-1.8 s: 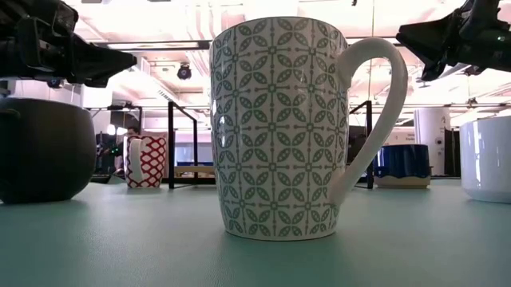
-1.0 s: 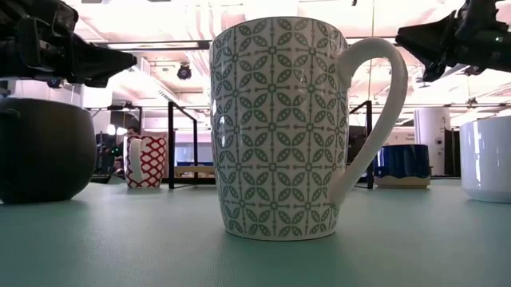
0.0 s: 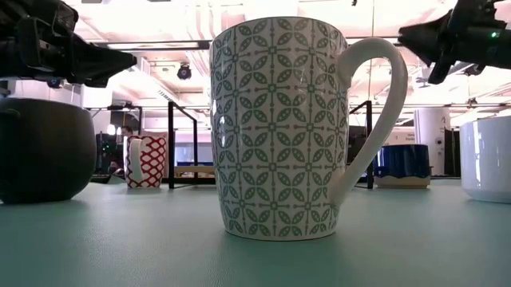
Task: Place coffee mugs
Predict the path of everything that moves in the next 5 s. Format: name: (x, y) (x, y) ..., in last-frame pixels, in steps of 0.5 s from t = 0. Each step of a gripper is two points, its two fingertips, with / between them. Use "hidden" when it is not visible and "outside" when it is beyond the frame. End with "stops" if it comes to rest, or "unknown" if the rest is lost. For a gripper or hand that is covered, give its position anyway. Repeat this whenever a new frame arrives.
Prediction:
robot's right gripper: (398, 37)/(397, 42) (388, 56)/(388, 60) (378, 48)/(379, 51) (398, 78)/(401, 79) (394, 101)/(396, 102) (401, 120)/(403, 121) (395, 129)/(396, 129) (400, 145)/(401, 143) (400, 151)/(400, 149) (403, 160)/(402, 158) (415, 171)/(413, 169)

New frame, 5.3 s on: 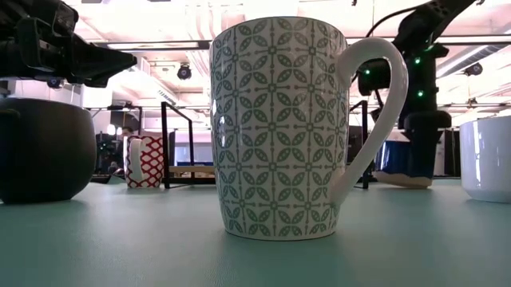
blue mug with beige base: (404, 164) (415, 163) (436, 159) (416, 136) (362, 108) hidden hidden hidden hidden hidden hidden
robot's right gripper: (415, 170)/(414, 169) (417, 170)/(416, 170) (433, 159)/(433, 159) (409, 134)/(409, 134) (347, 89)/(347, 89) (311, 84)/(311, 84) (305, 129)/(305, 129) (311, 145)/(311, 145) (309, 147)/(311, 148) (309, 132)/(310, 132) (321, 133)/(319, 133)

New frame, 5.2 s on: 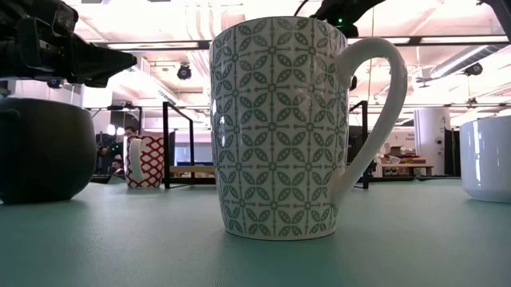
robot's right gripper: (321, 134)/(320, 134) (321, 134)/(321, 134) (312, 132)/(312, 132) (312, 133)/(312, 133) (313, 138)/(313, 138) (317, 135)/(317, 135) (316, 137)/(316, 137) (316, 135)/(317, 134) (325, 113)/(326, 115) (326, 97)/(327, 100) (307, 111)/(307, 115)

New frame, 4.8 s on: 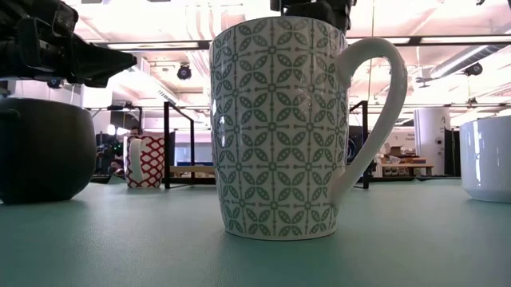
off-white mug: hidden hidden hidden hidden hidden hidden (327, 140) (332, 142) (337, 143) stops
robot's right gripper: (308, 105)/(311, 110) (301, 104)/(294, 106) (303, 142)/(291, 142) (302, 160)/(301, 160) (290, 128)/(290, 128) (294, 130)/(294, 130) (308, 135)/(309, 135) (317, 138)/(317, 138) (322, 141)/(322, 141) (326, 146)/(327, 146) (322, 144)/(323, 144)

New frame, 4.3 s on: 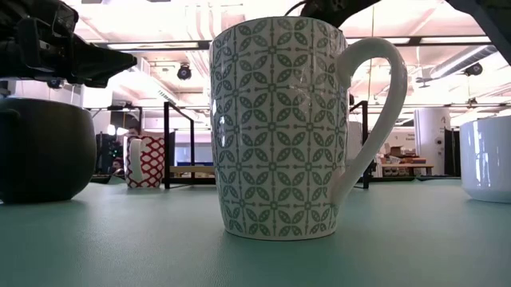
wide glossy white mug: (506, 159) (506, 159) (506, 159) (506, 159) (506, 159) (506, 159) (506, 159) (506, 159) (496, 157) (478, 153) (395, 122)
robot's right gripper: (328, 146)/(329, 146) (326, 146)/(327, 146) (323, 143)/(325, 143) (323, 142)/(325, 142) (323, 127)/(325, 127) (323, 110)/(324, 111) (385, 96)/(388, 98) (462, 106)/(466, 107) (480, 138)/(490, 140) (487, 153)/(488, 153) (410, 100)/(410, 100)

